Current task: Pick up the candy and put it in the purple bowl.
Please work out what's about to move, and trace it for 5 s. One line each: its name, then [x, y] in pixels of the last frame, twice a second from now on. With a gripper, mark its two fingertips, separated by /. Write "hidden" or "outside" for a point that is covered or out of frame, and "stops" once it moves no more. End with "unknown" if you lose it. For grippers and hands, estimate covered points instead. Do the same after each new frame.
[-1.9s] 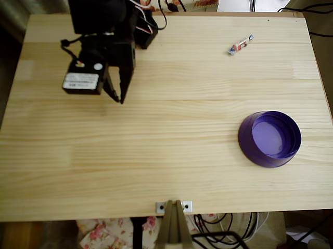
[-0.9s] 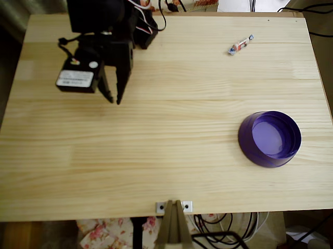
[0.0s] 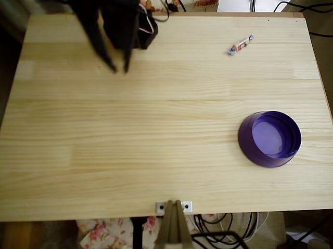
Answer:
gripper: [123, 75]/[119, 76] [206, 32]/[202, 36] [225, 26]/[225, 32] [242, 10]/[245, 15] [244, 14]/[250, 22] [238, 16]/[246, 23] [247, 28]/[257, 37] [249, 34]/[260, 44] [244, 39]/[253, 49] [235, 36]/[243, 46] [235, 33]/[248, 46]

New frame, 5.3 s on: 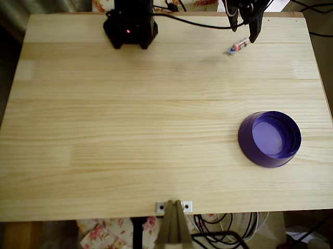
wrapped candy: [241, 45] [241, 45] [241, 45] [241, 45] [241, 45] [241, 45] [241, 45] [241, 45] [240, 43] [241, 43] [249, 44]
gripper: [236, 33]/[250, 43] [237, 30]/[250, 39] [235, 36]/[247, 45] [238, 38]/[248, 47] [238, 43]/[249, 51] [239, 43]/[250, 50] [237, 43]/[248, 50] [238, 43]/[243, 47] [238, 43]/[242, 46] [234, 42]/[238, 45] [248, 41]/[251, 45]

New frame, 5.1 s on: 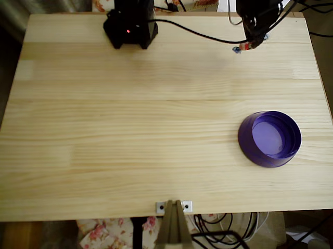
wrapped candy: [251, 44] [256, 65] [276, 100] [284, 119] [278, 133] [274, 135] stops
gripper: [251, 43]/[253, 47] [257, 63]/[257, 68] [280, 98]/[277, 103] [289, 122]/[285, 127] [287, 127]/[283, 132] [287, 127]/[274, 142] [277, 124]/[277, 124] [242, 141]/[242, 141] [147, 164]/[147, 164] [100, 134]/[100, 134] [99, 113]/[99, 113]

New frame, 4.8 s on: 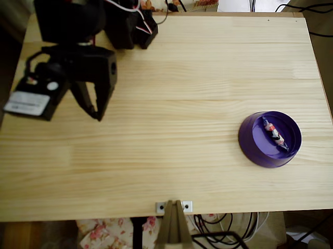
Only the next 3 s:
gripper: [98, 121]/[98, 121] [103, 104]/[103, 104] [114, 103]/[114, 103] stops

